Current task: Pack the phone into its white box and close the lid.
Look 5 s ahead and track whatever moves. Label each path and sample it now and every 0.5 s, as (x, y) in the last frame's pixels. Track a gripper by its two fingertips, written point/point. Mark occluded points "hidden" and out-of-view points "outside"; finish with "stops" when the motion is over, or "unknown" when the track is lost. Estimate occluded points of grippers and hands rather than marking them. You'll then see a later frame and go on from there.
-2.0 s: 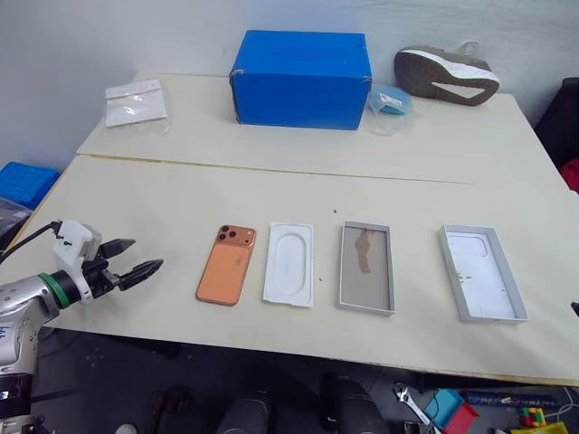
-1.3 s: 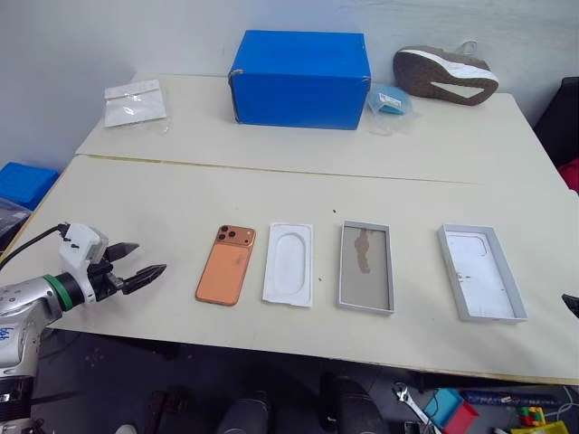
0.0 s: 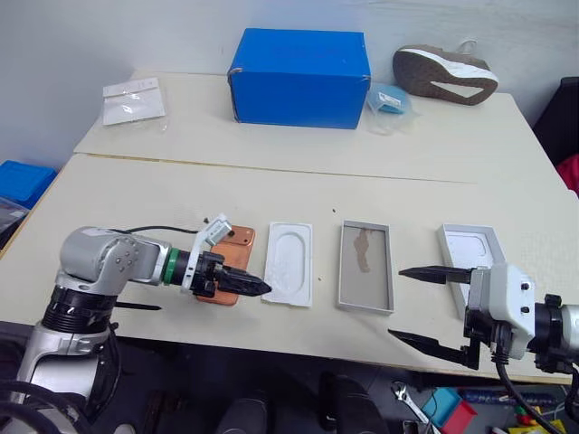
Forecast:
white moulded insert tray: (289, 264) (295, 264) (297, 264) (318, 269) (302, 260) (286, 253) (278, 249) (301, 245) (327, 249) (353, 268) (354, 257)
white box base with grey interior: (366, 268) (366, 268) (366, 268) (373, 269) (365, 268) (356, 267) (346, 266) stops
left gripper: (272, 289)/(266, 291) (284, 297)/(278, 298) (290, 290)/(285, 292) (291, 285)/(289, 286) (276, 278)/(273, 279) (260, 272)/(258, 273) (252, 268)/(249, 269) (274, 263)/(271, 264) (299, 263)/(297, 264) (327, 279)/(324, 280) (330, 269)/(327, 271)
right gripper: (398, 272)/(387, 330) (396, 268)/(383, 324) (397, 262)/(382, 316) (397, 260)/(382, 315) (378, 276)/(368, 314) (356, 292)/(351, 312) (333, 304)/(333, 308) (343, 286)/(339, 312) (368, 269)/(357, 322) (407, 278)/(388, 329) (402, 279)/(383, 330)

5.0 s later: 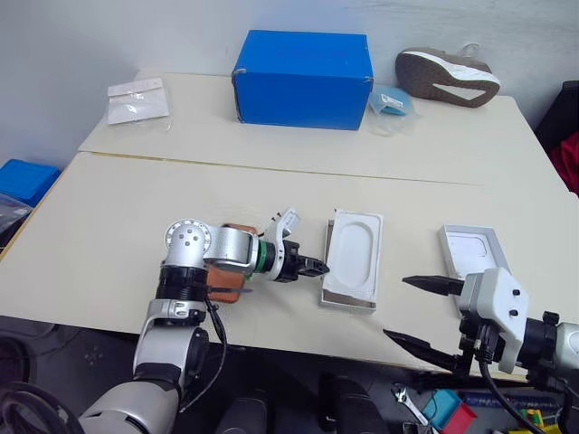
white moulded insert tray: (354, 257) (351, 263) (346, 265) (345, 265) stops
white box base with grey interior: (349, 267) (348, 267) (345, 266) (345, 266) (344, 266) (340, 265) (336, 265) (337, 265) stops
left gripper: (330, 269)/(327, 271) (327, 273)/(324, 274) (315, 259)/(311, 261) (295, 247)/(295, 249) (292, 250)/(292, 252) (295, 250)/(295, 253) stops
right gripper: (402, 279)/(383, 330) (399, 278)/(381, 327) (388, 270)/(373, 314) (356, 252)/(350, 270) (335, 254)/(335, 257) (338, 243)/(338, 246) (340, 231)/(340, 234) (337, 229)/(337, 231) (352, 263)/(352, 266) (361, 285)/(361, 288) (356, 282)/(356, 285)

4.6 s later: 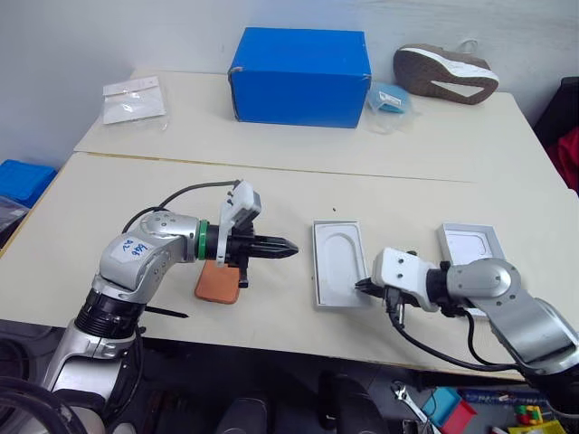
orange phone: (226, 265) (226, 265) (226, 265) (226, 265) (226, 265) (226, 265) (230, 266) (237, 267) (244, 263) (250, 254) (269, 248)
left gripper: (299, 249)/(299, 250) (299, 249)/(299, 250) (299, 249)/(299, 250) (293, 248)/(293, 250) (252, 251)/(251, 254) (187, 265)/(183, 267) (217, 269)/(209, 272) (240, 272)/(231, 275) (251, 272)/(242, 275) (257, 271)/(250, 274) (276, 270)/(271, 273)
right gripper: (355, 284)/(355, 287) (356, 281)/(356, 284) (357, 279)/(357, 282) (352, 275)/(352, 278) (319, 267)/(319, 270) (272, 266)/(272, 269) (260, 278)/(260, 280) (258, 279)/(258, 282) (279, 271)/(278, 280) (312, 259)/(309, 278) (351, 251)/(344, 281)

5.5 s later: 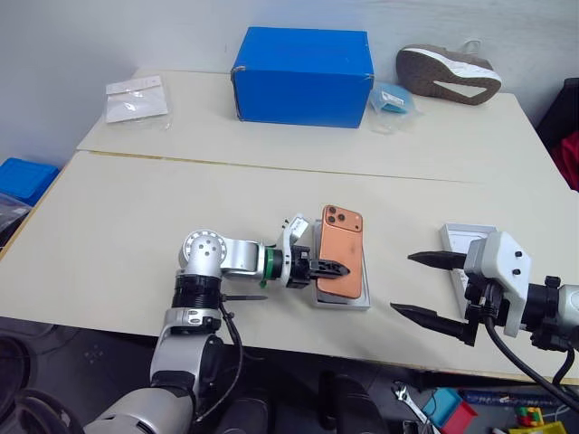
orange phone: (340, 252) (339, 258) (340, 262) (333, 263) (337, 261) stops
white box lid with phone picture: (482, 273) (482, 273) (482, 273) (482, 273) (482, 273) (482, 273) (482, 273) (482, 273) (482, 273) (482, 273) (461, 262)
left gripper: (350, 271)/(346, 273) (351, 275)/(344, 277) (361, 275)/(343, 279) (361, 276)/(340, 280) (366, 280)/(347, 283) (357, 290)/(345, 289) (351, 292)/(345, 292) (326, 280)/(323, 288) (296, 238)/(298, 276) (293, 227)/(292, 270) (286, 226)/(287, 269)
right gripper: (407, 257)/(390, 304) (404, 250)/(384, 295) (398, 251)/(377, 295) (400, 252)/(379, 296) (402, 253)/(380, 295) (403, 254)/(379, 296) (402, 253)/(378, 294) (406, 255)/(381, 295) (429, 259)/(398, 288) (454, 253)/(427, 266) (437, 246)/(419, 250)

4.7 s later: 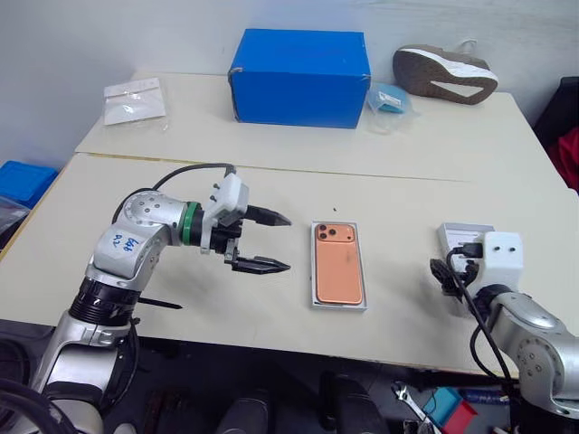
white box lid with phone picture: (482, 273) (447, 254) (397, 236) (305, 237) (274, 245) (282, 250) (291, 255) (304, 255) (334, 261) (345, 265) (346, 265)
left gripper: (291, 223)/(291, 268) (283, 227)/(284, 270) (275, 231)/(276, 272) (268, 231)/(270, 270) (251, 231)/(256, 269) (264, 244)/(267, 266) (278, 257)/(278, 263) (292, 260)/(292, 263) (317, 259)/(317, 262) (297, 254)/(297, 257) (306, 252)/(306, 255)
right gripper: (456, 254)/(432, 259) (424, 241)/(410, 243) (379, 226)/(374, 225) (296, 226)/(292, 223) (266, 223)/(261, 221) (275, 233)/(270, 230) (283, 242)/(279, 239) (334, 269)/(341, 261) (366, 292)/(372, 283) (381, 296)/(382, 292) (379, 295)/(379, 292)

